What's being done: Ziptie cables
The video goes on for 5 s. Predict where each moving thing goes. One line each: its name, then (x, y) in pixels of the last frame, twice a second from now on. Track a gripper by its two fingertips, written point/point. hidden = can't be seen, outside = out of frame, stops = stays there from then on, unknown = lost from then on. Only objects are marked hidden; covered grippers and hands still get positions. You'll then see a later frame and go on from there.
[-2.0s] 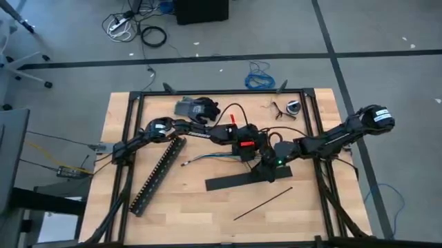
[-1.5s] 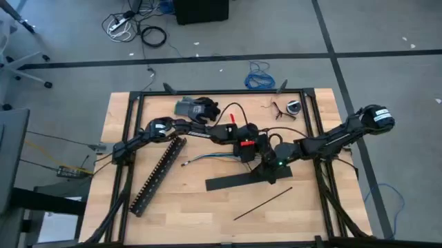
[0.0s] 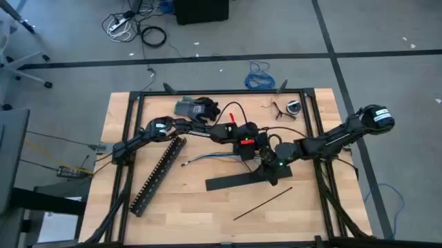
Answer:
black zip tie: (249, 167) (249, 169) (250, 170) (249, 169) (242, 171) (224, 174) (216, 163) (209, 154) (201, 158) (196, 161) (196, 162)
left gripper: (245, 159)/(249, 159) (244, 159)/(253, 158) (241, 153)/(252, 150) (232, 136)/(243, 131) (218, 116)/(228, 110) (200, 107)/(208, 99) (197, 111)/(201, 102) (194, 114)/(196, 105) (192, 114)/(193, 106) stops
right gripper: (251, 173)/(251, 171) (253, 174)/(252, 172) (253, 174)/(252, 172) (251, 172)/(250, 170) (242, 171)/(241, 169) (223, 173)/(222, 171) (211, 156)/(210, 154) (200, 145)/(199, 143) (196, 163)/(195, 161) (194, 174)/(193, 171) (198, 173)/(194, 167)

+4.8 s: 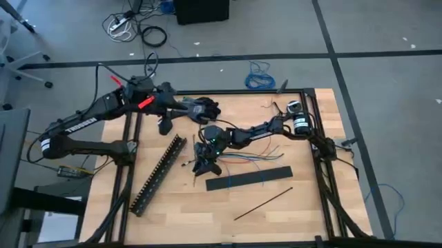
multicolored wire bundle: (236, 157) (236, 157) (236, 157) (241, 150) (247, 143) (252, 143) stops
black zip tie: (195, 161) (197, 164) (197, 164) (198, 153) (198, 141) (191, 144) (186, 145) stops
left gripper: (191, 114)/(192, 106) (191, 114)/(192, 106) (191, 114)/(192, 106) (190, 113)/(192, 106) (190, 113)/(191, 105) (188, 115)/(191, 106) (185, 115)/(190, 107) (181, 115)/(191, 108) (189, 125)/(199, 118) (192, 130)/(200, 125) (193, 130)/(198, 127)
right gripper: (196, 176)/(193, 172) (200, 167)/(195, 159) (210, 156)/(207, 147) (217, 145)/(215, 138) (224, 134)/(223, 129) (234, 134)/(234, 130) (243, 135)/(243, 131) stops

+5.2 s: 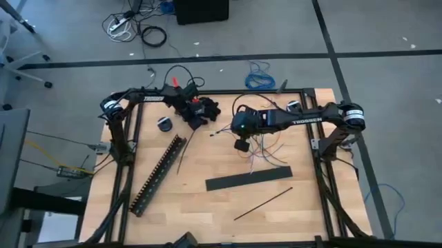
multicolored wire bundle: (252, 141) (253, 141) (255, 141) (252, 145) (248, 149) (244, 151) stops
black zip tie: (187, 146) (185, 144) (211, 138) (223, 135) (230, 133) (223, 139) (222, 141) stops
left gripper: (194, 130)/(197, 127) (194, 130)/(197, 127) (220, 121)/(222, 118) (228, 116)/(230, 114) (232, 113)/(233, 111) (222, 119)/(223, 117) (219, 122)/(220, 120) stops
right gripper: (247, 133)/(247, 130) (247, 134)/(247, 130) (251, 132)/(251, 129) (241, 137)/(241, 134) (231, 144)/(230, 141) (218, 153)/(217, 150) (216, 152)/(215, 149) (217, 155)/(215, 149) (221, 162)/(218, 151) (226, 167)/(224, 156) (229, 169)/(227, 158)

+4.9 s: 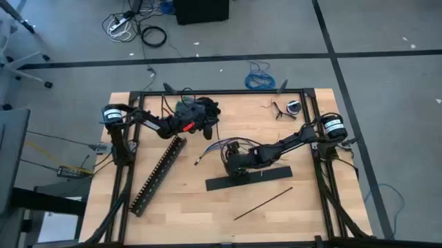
right gripper: (229, 169)/(227, 158) (229, 170)/(228, 160) (228, 168)/(226, 159) (227, 169)/(226, 161) (225, 170)/(224, 162) (223, 170)/(222, 163) (227, 168)/(226, 163) (226, 165)/(225, 162) (223, 163)/(222, 161) (220, 161)/(219, 159) (218, 158)/(217, 156)

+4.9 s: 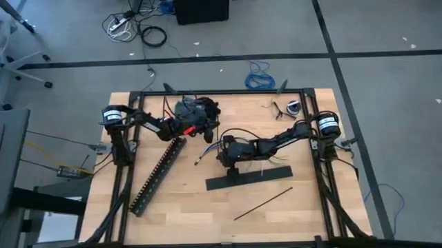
left gripper: (219, 125)/(220, 123) (221, 127)/(221, 125) (222, 130)/(223, 128) (223, 133)/(224, 130) (223, 134)/(224, 132) stops
right gripper: (217, 158)/(216, 156) (221, 155)/(220, 153) (225, 152)/(224, 149) (227, 148)/(226, 146) (226, 145)/(226, 143) (226, 145)/(226, 143) (226, 145)/(225, 143) (226, 146)/(225, 144) (226, 148)/(226, 146) stops

